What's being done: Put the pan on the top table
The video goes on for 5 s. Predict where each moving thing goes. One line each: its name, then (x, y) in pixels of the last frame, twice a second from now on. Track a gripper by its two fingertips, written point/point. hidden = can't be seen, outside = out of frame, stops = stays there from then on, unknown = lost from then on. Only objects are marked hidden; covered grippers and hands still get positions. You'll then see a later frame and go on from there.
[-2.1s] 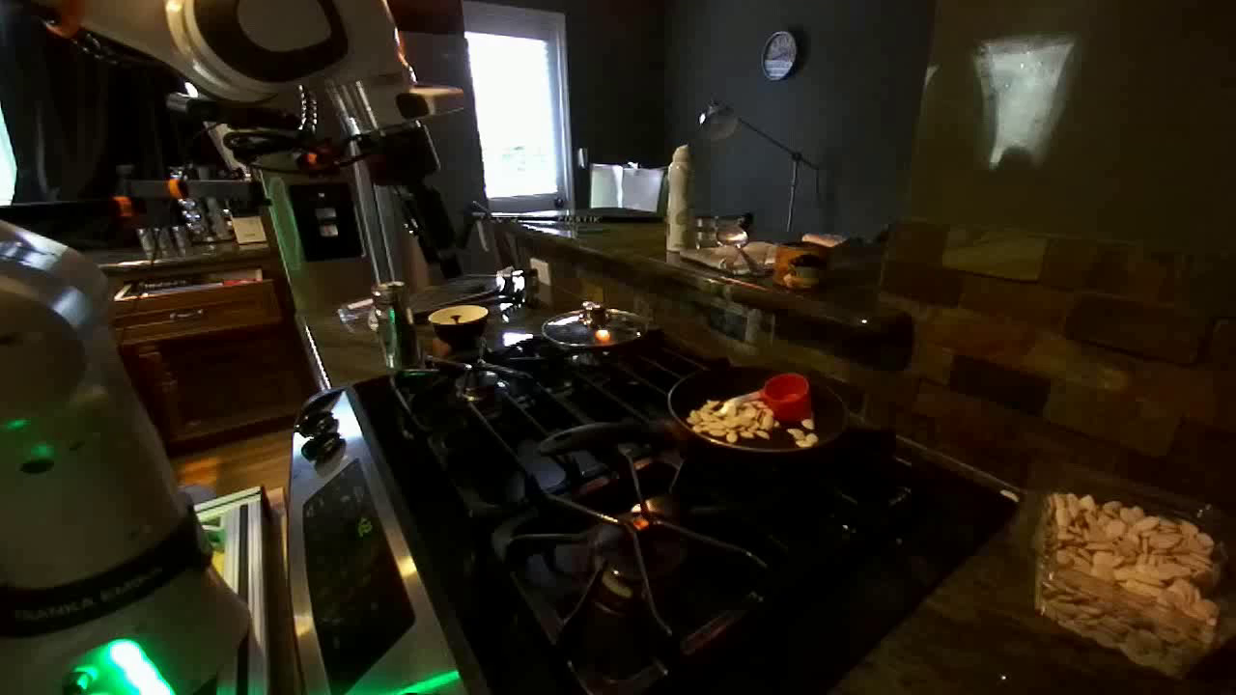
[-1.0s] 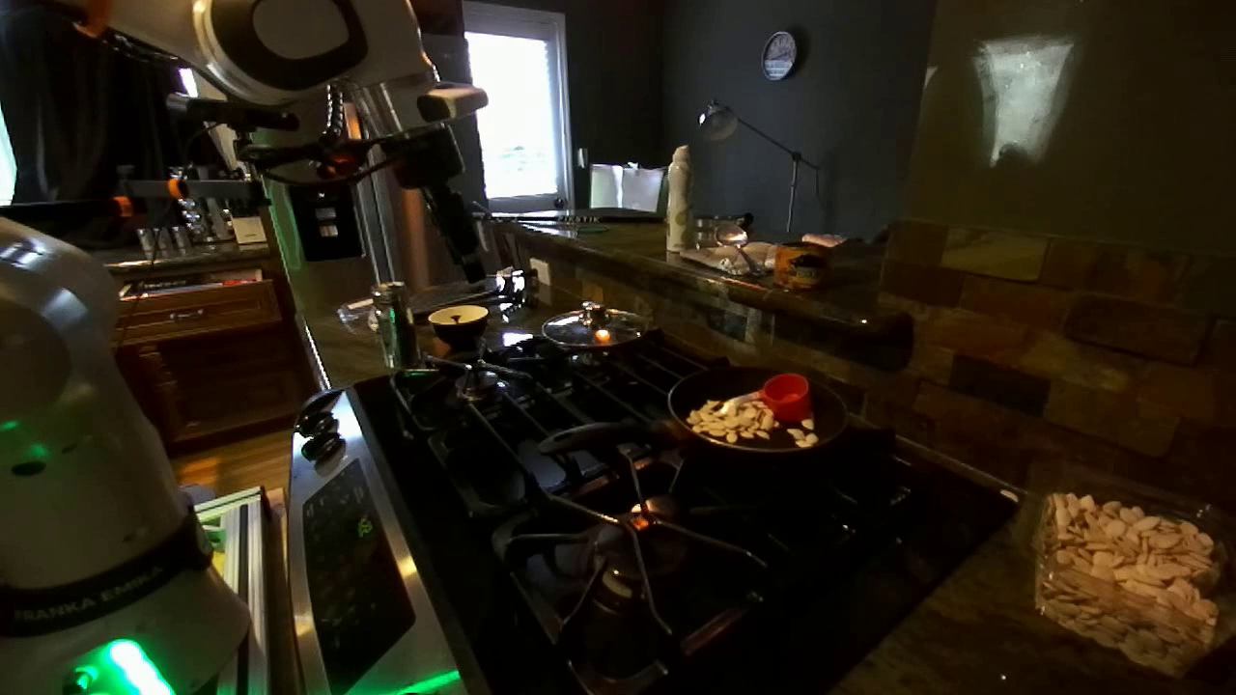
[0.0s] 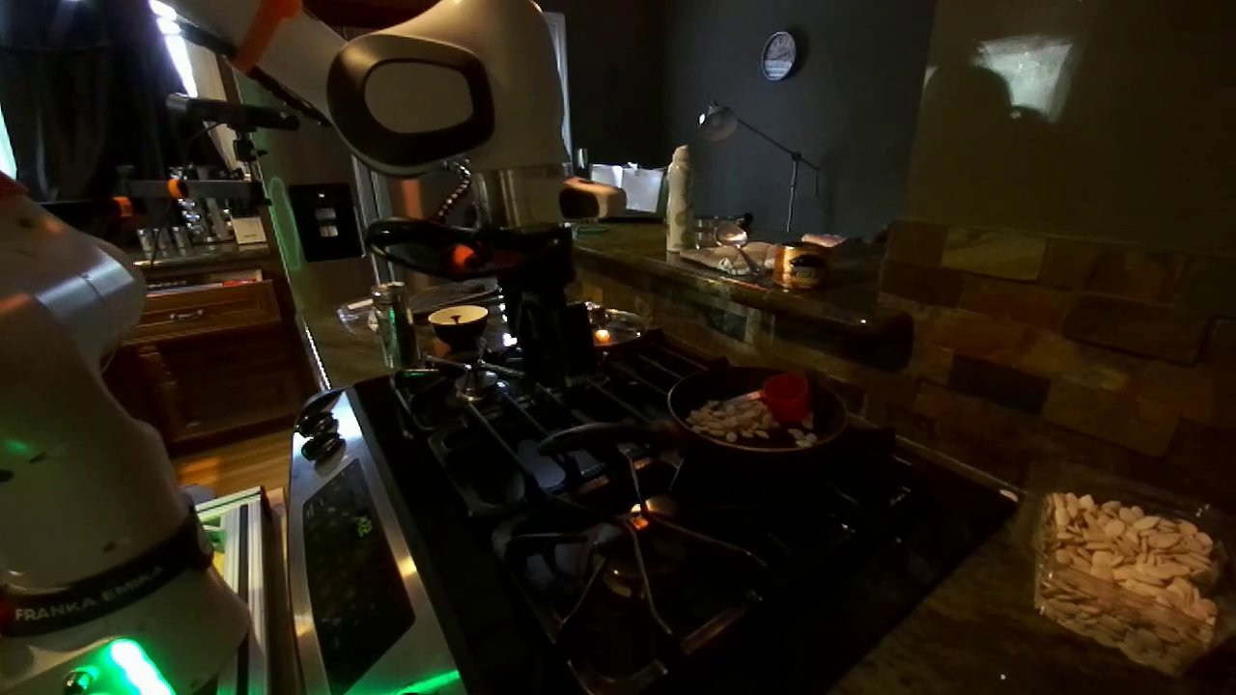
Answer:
black frying pan with seeds: (738, 417) (738, 417) (738, 417) (738, 417) (738, 417) (731, 410) (719, 399) (707, 388) (660, 351) (613, 291) (589, 231)
red measuring scoop: (778, 398) (778, 398) (778, 398) (778, 398) (778, 398) (772, 392) (762, 382) (753, 372) (701, 335) (646, 277) (618, 222)
gripper: (575, 406)/(539, 380) (623, 386)/(588, 370) (622, 427)/(596, 401) (647, 452)/(623, 416) (673, 454)/(649, 416) (677, 460)/(659, 432) (676, 452)/(672, 447) (667, 437)/(667, 437) (625, 393)/(625, 393) (565, 331)/(565, 331) (547, 283)/(547, 283)

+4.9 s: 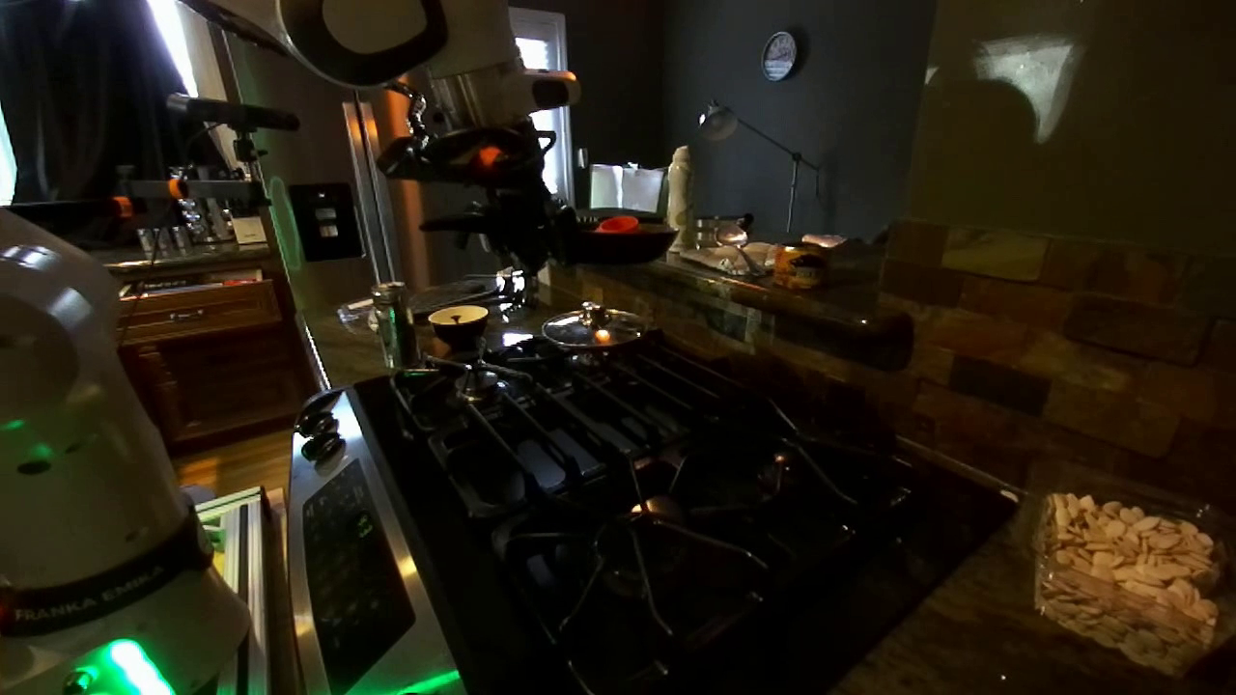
black frying pan with seeds: (585, 237) (601, 214) (618, 190) (636, 190) (653, 194) (672, 198) (693, 207) (715, 216) (730, 225) (733, 232) (737, 239)
red measuring scoop: (614, 228) (630, 205) (647, 183) hidden hidden hidden hidden hidden (763, 224) (769, 229) (775, 234)
gripper: (547, 283)/(547, 283) (553, 275)/(553, 275) (584, 226)/(584, 226) (612, 211)/(612, 211) (623, 217)/(623, 217) (641, 223)/(641, 223) (683, 225)/(683, 225) (691, 233)/(691, 233) (694, 252)/(694, 252) (702, 252)/(702, 252) (707, 257)/(707, 257)

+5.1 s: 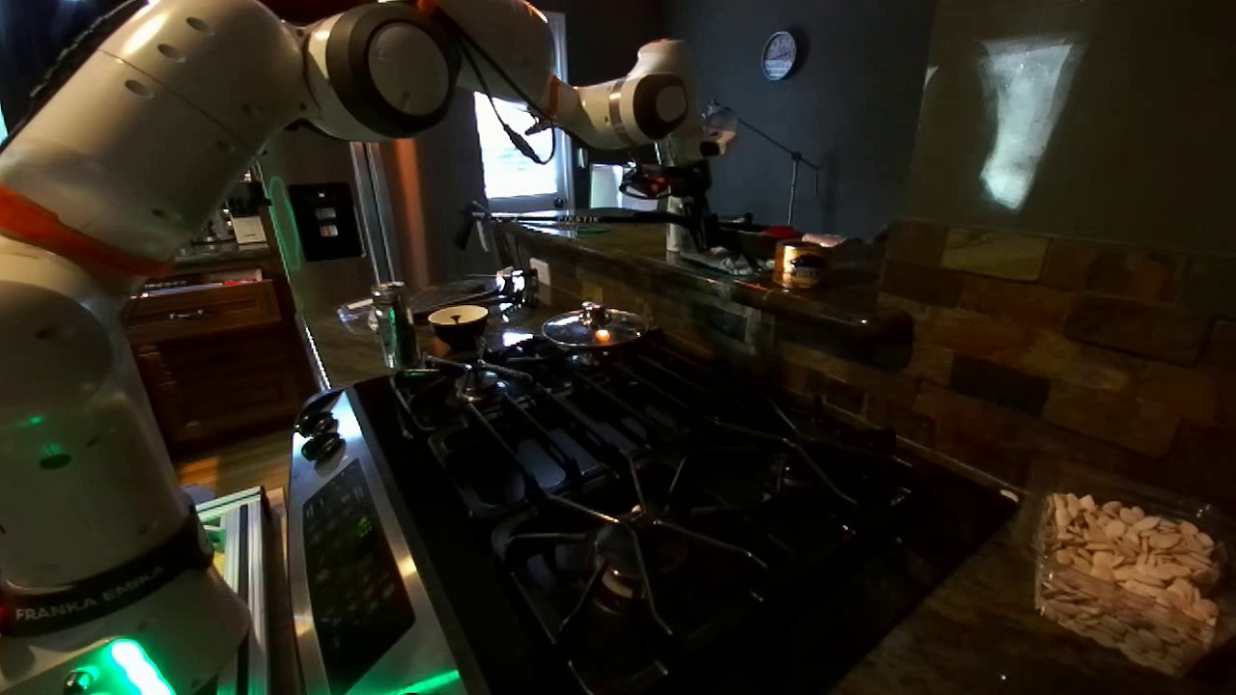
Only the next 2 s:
gripper: (708, 258)/(707, 257) (715, 253)/(702, 248) (701, 207)/(677, 205) (685, 169)/(650, 167) (673, 172)/(635, 167)

